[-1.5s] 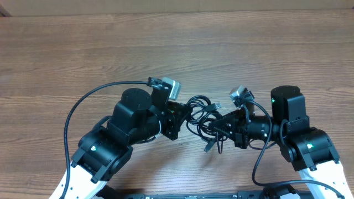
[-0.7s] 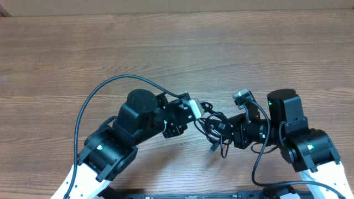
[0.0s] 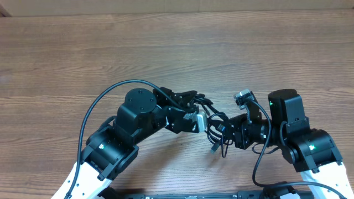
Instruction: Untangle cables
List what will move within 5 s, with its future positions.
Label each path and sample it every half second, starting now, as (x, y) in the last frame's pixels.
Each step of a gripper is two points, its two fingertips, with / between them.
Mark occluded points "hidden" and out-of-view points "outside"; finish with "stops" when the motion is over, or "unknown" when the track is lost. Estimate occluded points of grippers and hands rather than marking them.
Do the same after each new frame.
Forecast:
tangled black cable bundle: (213, 123) (209, 117) (205, 112) (201, 106) (201, 106) (200, 110) (200, 112) (200, 112) (197, 113) (193, 114) (188, 115)
robot's left gripper: (193, 92)/(193, 92) (165, 65)/(180, 90) (151, 91)/(181, 101) (162, 98)/(189, 97) (173, 107)/(190, 97) (179, 106)/(189, 96) (189, 100)/(189, 100) (189, 103)/(193, 99) (194, 91)/(194, 91) (196, 85)/(196, 85) (185, 92)/(185, 92)
robot's right gripper: (220, 127)/(220, 127) (225, 129)/(225, 129) (213, 118)/(213, 118) (208, 109)/(208, 109) (206, 109)/(206, 109) (205, 114)/(205, 114) (205, 115)/(205, 115) (205, 115)/(205, 115) (204, 117)/(204, 117) (205, 118)/(211, 112) (206, 118)/(221, 110)

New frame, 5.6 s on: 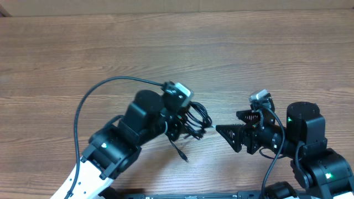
tangled black cable bundle: (192, 123) (203, 124) (210, 125) (210, 126) (198, 117) (204, 122) (215, 132) (215, 139) (215, 127) (215, 117) (214, 114)
robot's left gripper: (188, 107)/(188, 107) (202, 111)/(202, 111) (208, 109)/(208, 109) (209, 110)/(209, 110) (197, 112)/(197, 112) (203, 111)/(204, 111) (214, 125)/(214, 125) (219, 132)/(219, 132) (208, 113)/(219, 128) (202, 108)/(222, 127) (199, 108)/(221, 126)
robot's right gripper: (218, 127)/(236, 115) (220, 130)/(236, 115) (224, 126)/(230, 121) (227, 124)/(227, 124) (232, 121)/(232, 121) (233, 123)/(244, 119) (224, 132)/(239, 120) (229, 129)/(230, 127) (228, 122)/(228, 122) (221, 118)/(221, 118) (224, 115)/(224, 115)

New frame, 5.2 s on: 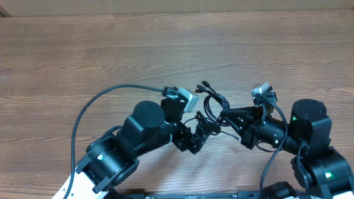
tangled black cable bundle: (213, 113) (207, 116) (205, 121) (198, 114) (201, 113) (201, 113) (189, 110) (194, 115) (204, 122) (213, 129) (214, 129)
robot's left gripper: (191, 107)/(215, 125) (184, 101)/(206, 107) (203, 107)/(203, 107) (185, 105)/(186, 105) (196, 104)/(196, 104) (204, 110)/(204, 110) (184, 107)/(184, 107) (192, 106)/(192, 106) (204, 114)/(204, 114) (212, 123)/(212, 123) (213, 123)/(214, 124)
robot's right gripper: (223, 113)/(223, 113) (216, 117)/(216, 117) (216, 119)/(216, 119) (218, 116)/(218, 115) (216, 124)/(228, 110) (222, 115)/(222, 115) (222, 115)/(222, 115) (215, 124)/(235, 104) (224, 112)/(249, 96) (227, 108)/(254, 93) (225, 110)/(252, 95)

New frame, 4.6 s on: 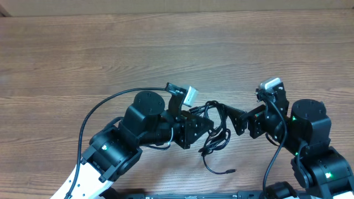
tangled black cable bundle: (215, 130) (212, 127) (211, 127) (214, 133) (208, 130) (198, 122) (203, 126) (212, 138) (203, 128) (199, 121) (213, 142)
robot's left gripper: (213, 124)/(213, 124) (213, 122)/(213, 122) (212, 126)/(212, 126) (214, 129)/(214, 129) (191, 110)/(191, 110) (185, 107)/(185, 107) (199, 119)/(199, 119) (211, 131)/(211, 131) (195, 108)/(195, 108) (194, 109)/(194, 109) (214, 135)/(214, 135)
robot's right gripper: (227, 107)/(255, 92) (225, 112)/(251, 96) (217, 125)/(238, 102) (226, 116)/(226, 116) (224, 129)/(224, 129) (218, 138)/(226, 123) (218, 135)/(237, 111) (225, 126)/(229, 121) (227, 131)/(227, 131) (219, 144)/(235, 118) (226, 129)/(227, 129)

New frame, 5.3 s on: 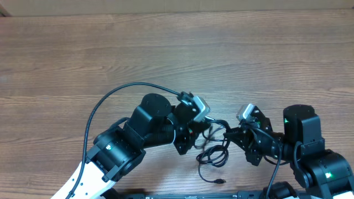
tangled black cable bundle: (213, 146) (202, 131) (201, 126) (225, 142) (227, 134) (228, 125) (228, 118) (221, 115) (214, 117) (211, 123) (212, 130)
robot's left gripper: (209, 125)/(209, 125) (188, 107)/(188, 107) (202, 113)/(202, 113) (224, 134)/(224, 134) (229, 133)/(229, 133) (210, 108)/(222, 129) (189, 105)/(212, 129) (199, 118)/(210, 152) (198, 114)/(206, 149) (205, 135)/(205, 136) (206, 136)/(206, 136)
robot's right gripper: (226, 134)/(226, 134) (224, 138)/(226, 134) (218, 149)/(233, 122) (218, 147)/(234, 121) (221, 142)/(229, 128) (225, 130)/(225, 130) (229, 112)/(229, 112) (219, 107)/(219, 107) (209, 112)/(209, 112) (208, 115)/(208, 115) (209, 104)/(210, 104)

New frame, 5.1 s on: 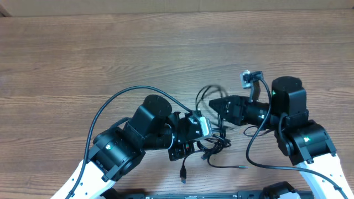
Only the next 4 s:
tangled black cable bundle: (212, 132) (206, 132) (203, 119) (207, 113) (216, 120) (218, 126) (217, 128) (212, 127) (207, 127)
robot's left gripper: (206, 136)/(206, 136) (200, 121)/(200, 122) (195, 113)/(195, 113) (201, 107)/(201, 108) (213, 117)/(213, 118) (213, 122)/(213, 122) (212, 121)/(213, 125) (209, 101)/(219, 135) (197, 85)/(205, 121)
robot's right gripper: (211, 103)/(215, 103) (212, 112)/(232, 113) (221, 115)/(243, 113) (217, 140)/(233, 121) (218, 144)/(227, 127) (219, 142)/(223, 134) (221, 136)/(221, 136) (221, 140)/(221, 140) (221, 140)/(221, 140)

